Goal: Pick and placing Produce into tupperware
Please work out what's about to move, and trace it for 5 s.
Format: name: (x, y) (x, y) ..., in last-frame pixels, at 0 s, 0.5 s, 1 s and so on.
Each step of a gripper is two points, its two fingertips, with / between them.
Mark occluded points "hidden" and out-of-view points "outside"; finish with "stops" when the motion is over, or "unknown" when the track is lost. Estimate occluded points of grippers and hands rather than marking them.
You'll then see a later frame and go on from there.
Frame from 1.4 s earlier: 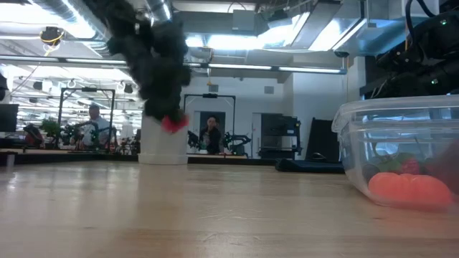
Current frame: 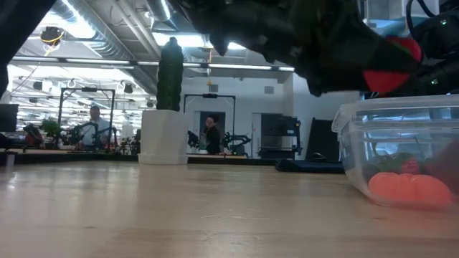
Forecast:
red toy strawberry with green top: (392, 65) (388, 78) (391, 152) (396, 154) stops
robot's left gripper: (398, 79)/(410, 63) (392, 97)/(407, 84) (380, 98)/(402, 81) (268, 25)/(273, 9) (189, 15)/(189, 1) (155, 64)/(156, 56) (139, 70)/(141, 62) (136, 76)/(137, 67) (134, 78)/(134, 69) (133, 79)/(132, 72) (133, 81)/(132, 74)
robot's right gripper: (347, 118)/(345, 118) (347, 118)/(345, 118) (347, 118)/(345, 118) (347, 118)/(345, 118) (346, 115)/(345, 116) (340, 102)/(343, 103) (344, 91)/(348, 94) (350, 85)/(354, 88) (349, 81)/(353, 85) (348, 87)/(352, 90) (347, 92)/(351, 95)

